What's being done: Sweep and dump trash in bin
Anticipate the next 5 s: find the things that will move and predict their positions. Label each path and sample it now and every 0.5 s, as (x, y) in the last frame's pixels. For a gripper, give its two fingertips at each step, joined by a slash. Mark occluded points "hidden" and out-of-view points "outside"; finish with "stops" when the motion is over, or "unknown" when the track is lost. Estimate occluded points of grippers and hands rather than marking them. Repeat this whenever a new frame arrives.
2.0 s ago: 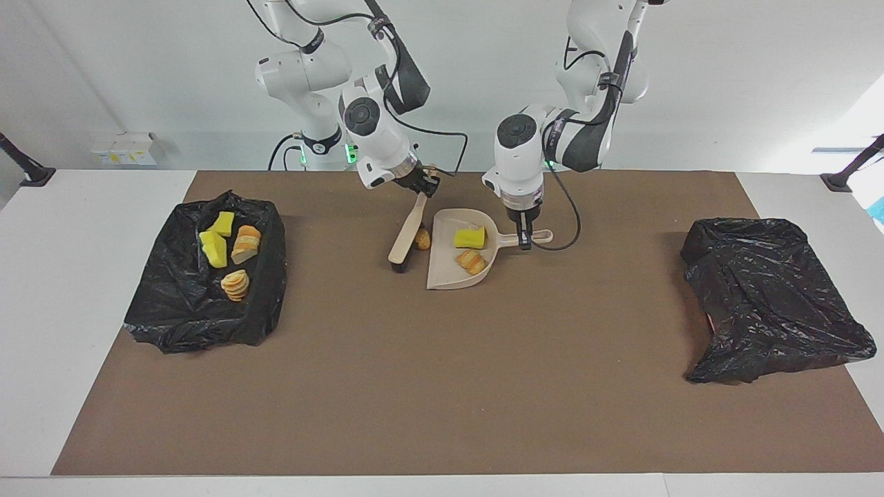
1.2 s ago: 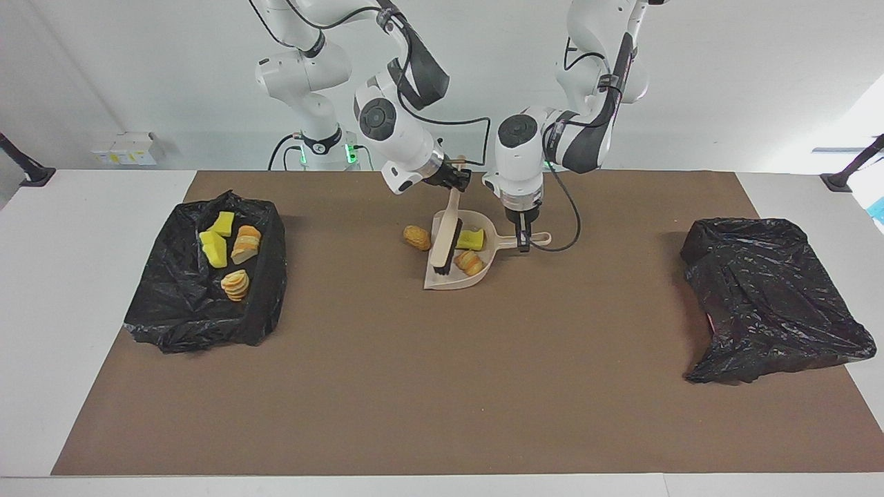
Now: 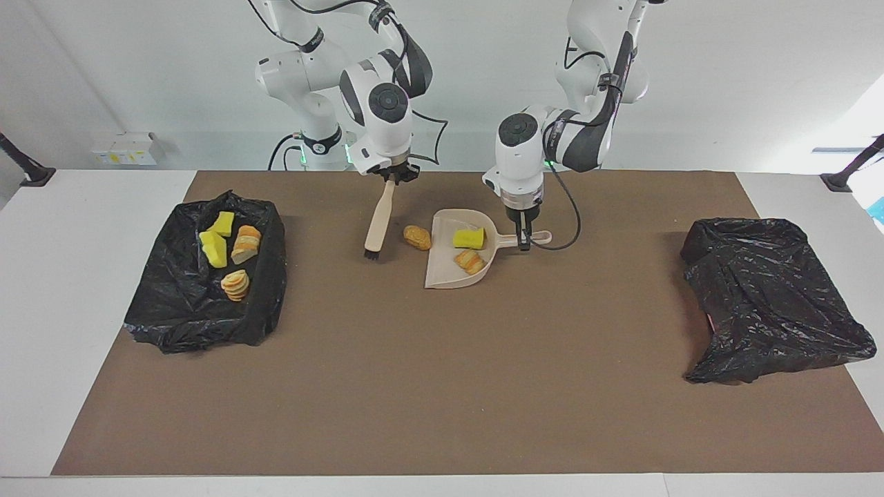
beige hand brush: (380, 215) (420, 228) (443, 226) (436, 221) (434, 210) (435, 202) (462, 184) (471, 197) stops
beige dustpan: (468, 248) (469, 247) (471, 252) (487, 270) (511, 280) (533, 279) (632, 266) (721, 255) (786, 253) (835, 260) (851, 255)
brown oval food piece: (417, 237) (440, 239) (460, 243) (465, 260) (492, 271) (514, 268) (612, 255) (700, 244) (759, 243) (792, 256) (757, 263)
yellow sponge piece: (468, 239) (469, 236) (479, 241) (491, 257) (518, 266) (541, 266) (639, 255) (726, 242) (790, 236) (829, 244) (818, 255)
small croissant: (470, 261) (471, 260) (476, 265) (492, 283) (521, 295) (543, 295) (643, 286) (735, 272) (800, 266) (824, 278) (782, 293)
robot's left gripper: (524, 239)/(525, 248) (524, 238)/(525, 248) (524, 239)/(526, 249) (540, 250)/(544, 260) (576, 263)/(582, 273) (640, 254)/(647, 266) (718, 249)/(727, 260) (798, 230)/(807, 241) outside outside outside
robot's right gripper: (391, 194)/(400, 196) (419, 194)/(428, 194) (437, 193)/(445, 191) (426, 184)/(435, 181) (426, 174)/(436, 172) (439, 160)/(448, 160) (460, 161)/(469, 160) (465, 172)/(473, 172) (464, 171)/(480, 170) (460, 181)/(478, 180) (413, 202)/(450, 202)

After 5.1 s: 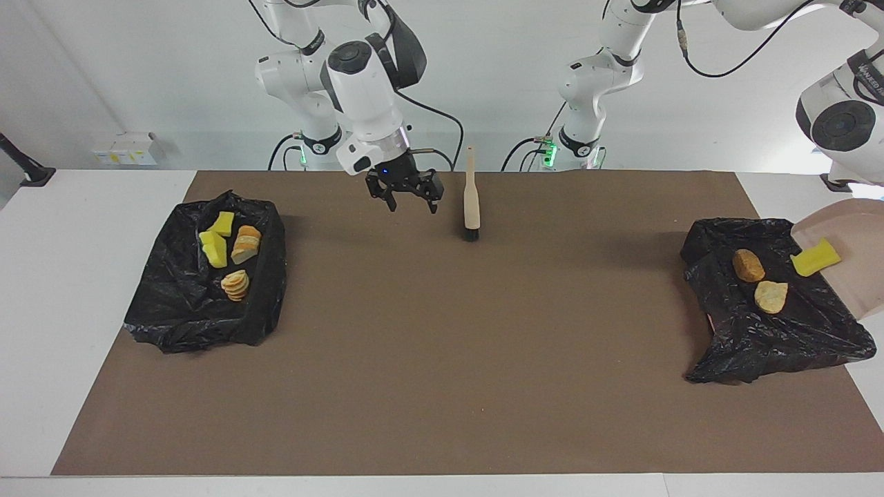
beige dustpan: (855, 254) (839, 250) (795, 249) (744, 256) (685, 268) (613, 282) (549, 297) (485, 313) (476, 315) (466, 318) (466, 318)
yellow sponge piece: (815, 258) (780, 265) hidden hidden (789, 276) stops
robot's left gripper: outside outside (867, 178)/(881, 189) (777, 199)/(791, 209) (686, 211)/(700, 218) (593, 207)/(607, 212) (522, 220)/(536, 223) (482, 252)/(494, 253) (466, 263)/(490, 264) (510, 272)/(549, 270) (596, 267)/(638, 267)
robot's right gripper: (397, 209)/(434, 211) (329, 209)/(373, 209) (275, 199)/(323, 205) (255, 199)/(303, 207) (232, 196)/(278, 207) (226, 178)/(271, 191) (222, 174)/(266, 186) (215, 166)/(262, 176) (219, 157)/(268, 165) (230, 162)/(278, 166) (226, 162)/(275, 165)

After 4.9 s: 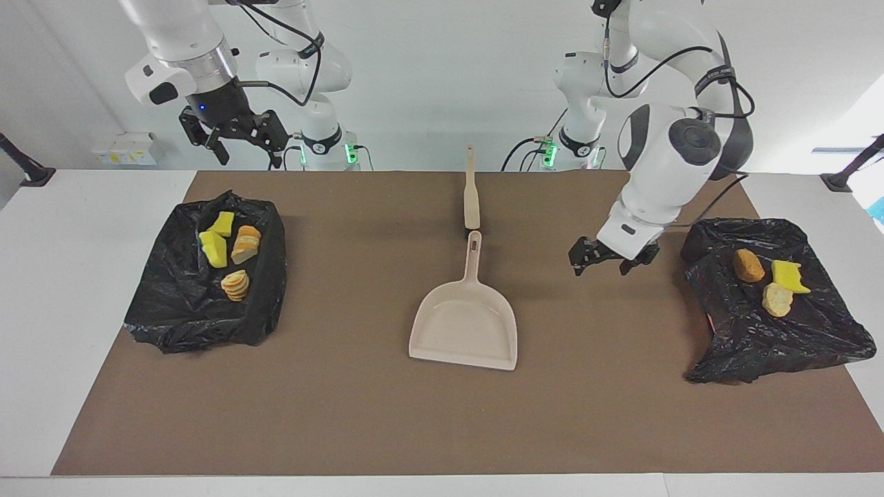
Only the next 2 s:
robot's left gripper: (580, 272)/(622, 271) (648, 248)/(692, 248) (661, 222)/(705, 223) (666, 191)/(712, 193) (666, 189)/(712, 191)

